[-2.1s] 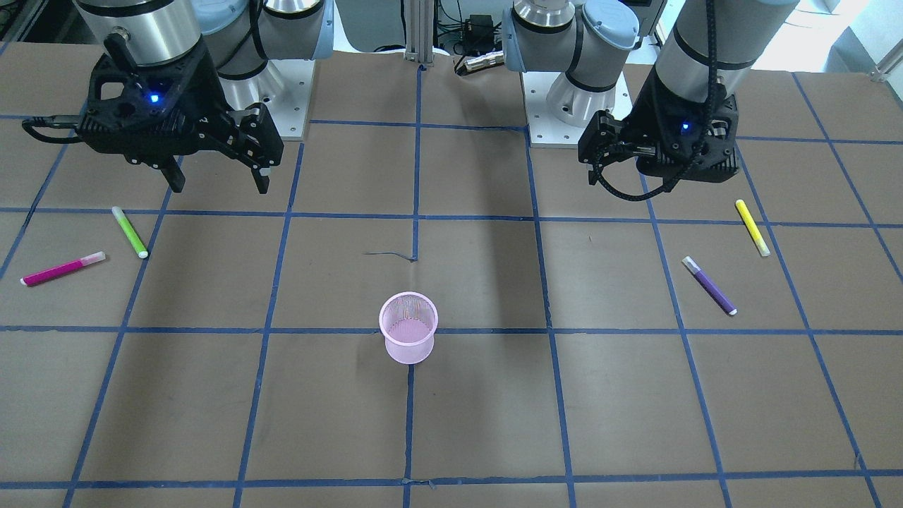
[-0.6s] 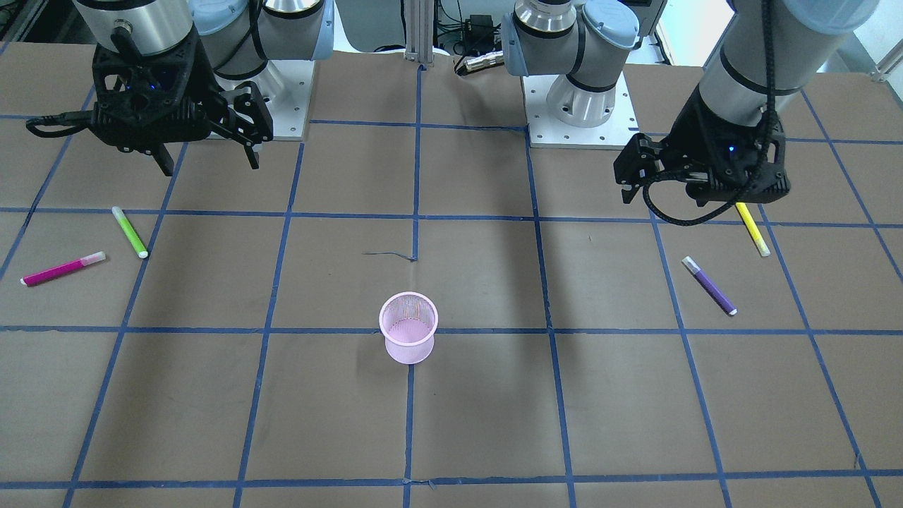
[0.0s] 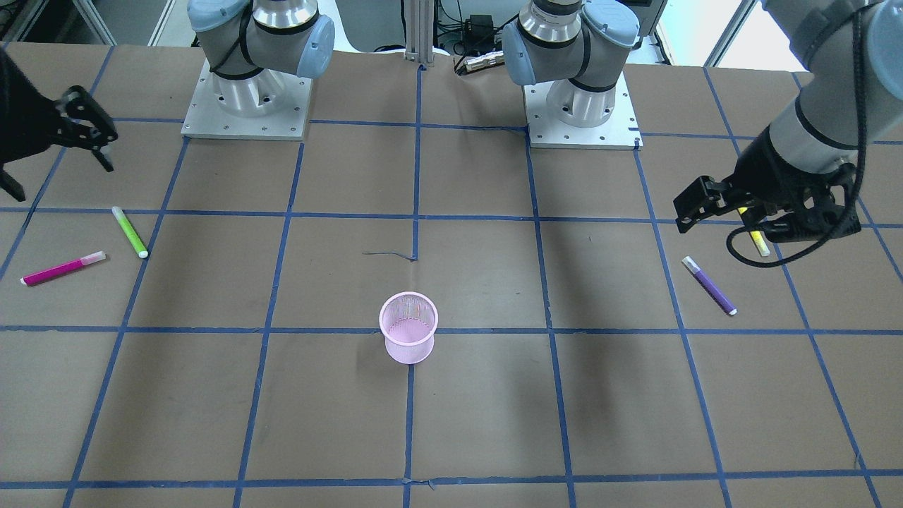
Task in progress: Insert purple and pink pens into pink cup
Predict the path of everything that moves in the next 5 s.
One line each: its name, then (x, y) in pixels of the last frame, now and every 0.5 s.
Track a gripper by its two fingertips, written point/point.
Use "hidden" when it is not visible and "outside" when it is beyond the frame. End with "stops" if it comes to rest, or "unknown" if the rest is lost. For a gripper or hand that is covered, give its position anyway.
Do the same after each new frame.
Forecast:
purple pen: (710, 285) (710, 285) (710, 285) (710, 285) (710, 285) (710, 285) (710, 285) (720, 283) (730, 280) (741, 278) (749, 277)
robot's left gripper: (740, 223)/(680, 228) (769, 254)/(717, 265) (773, 277)/(729, 289) (765, 292)/(723, 303) (759, 299)/(719, 309) (744, 303)/(716, 310) (736, 304)/(715, 310) (731, 306)/(714, 310) (733, 307)/(726, 309) (761, 305)/(753, 306) (779, 304)/(770, 306)
robot's right gripper: (108, 168)/(26, 194) (22, 185)/outside (11, 167)/outside (28, 171)/outside (19, 222)/(8, 266) (24, 248)/(25, 284) (34, 253)/(35, 287) (36, 258)/(37, 285) (37, 262)/(38, 287) (40, 271)/(40, 280) (35, 271)/(35, 278)

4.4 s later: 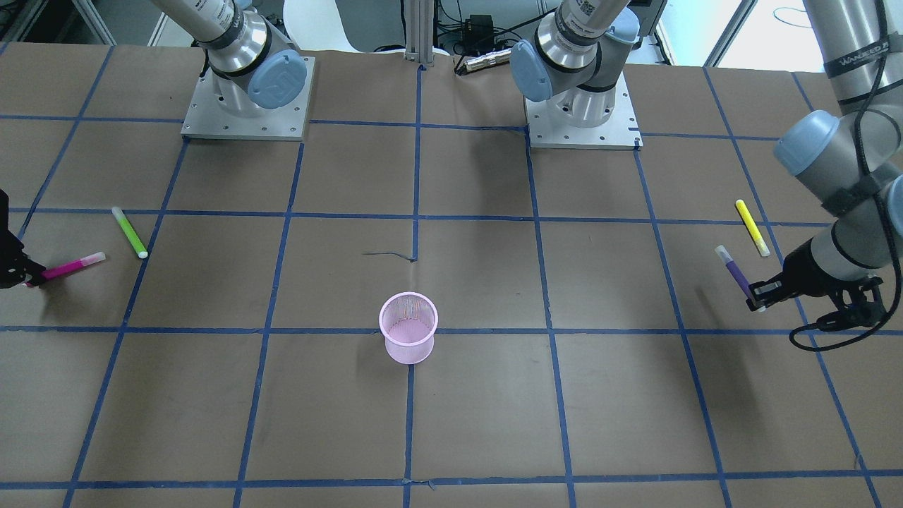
pink pen: (63, 270) (55, 269) (46, 268) (91, 271) (186, 278) (267, 291) (340, 307) (385, 313) (391, 317) (401, 324) (405, 327)
purple pen: (739, 278) (748, 277) (756, 276) (759, 276) (757, 276) (755, 277) (754, 277) (753, 277) (754, 279) (756, 282) (702, 297)
robot's left gripper: (756, 304)/(747, 306) (778, 304)/(769, 306) (781, 303)/(771, 305) (779, 305)/(769, 306) (776, 306)/(766, 308) (774, 307)/(764, 308) (772, 307)/(762, 308) (771, 307)/(762, 308) (770, 307)/(760, 308) (775, 309)/(765, 310) (736, 336)/(725, 339)
robot's right gripper: (40, 269)/(40, 282) (38, 271)/(38, 278) (8, 268)/(6, 276) (33, 274)/(31, 284) (152, 276)/(151, 286) (256, 282)/(256, 292) (327, 299)/(327, 309) (358, 300)/(360, 309) (366, 297)/(368, 311) (355, 278)/(361, 324) (299, 237)/(284, 287)

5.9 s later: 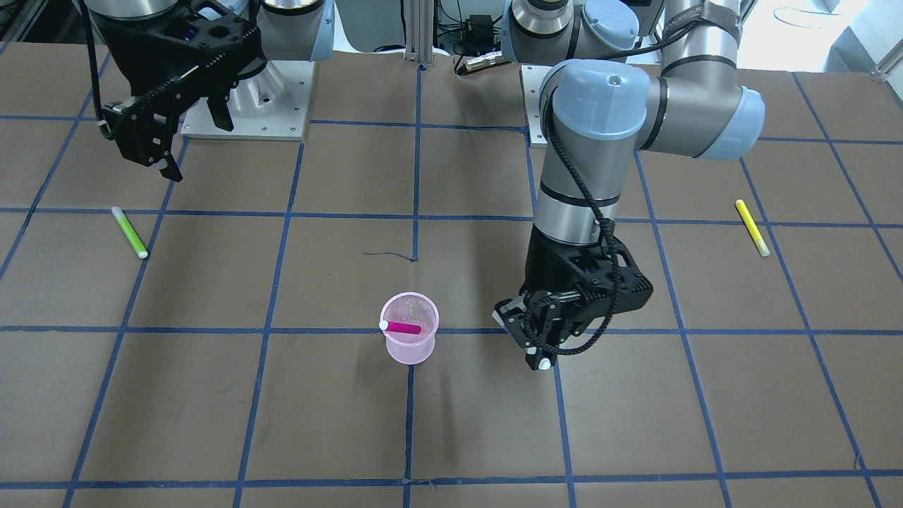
purple pen: (531, 340) (464, 333) (439, 333) (431, 328) (426, 324) stops
robot's left gripper: (545, 362)/(534, 365) (472, 353)/(461, 356) (444, 351)/(433, 353) (436, 342)/(426, 345) (436, 339)/(426, 342) (432, 335)/(420, 338) (450, 325)/(396, 335) (476, 325)/(416, 339) (545, 310)/(483, 319) (652, 255)/(587, 256) (671, 209)/(605, 207)
robot's right gripper: (225, 131)/(175, 176) (254, 144)/(175, 167) (264, 163)/(188, 169) (247, 171)/(172, 166) (233, 173)/(157, 165) stops

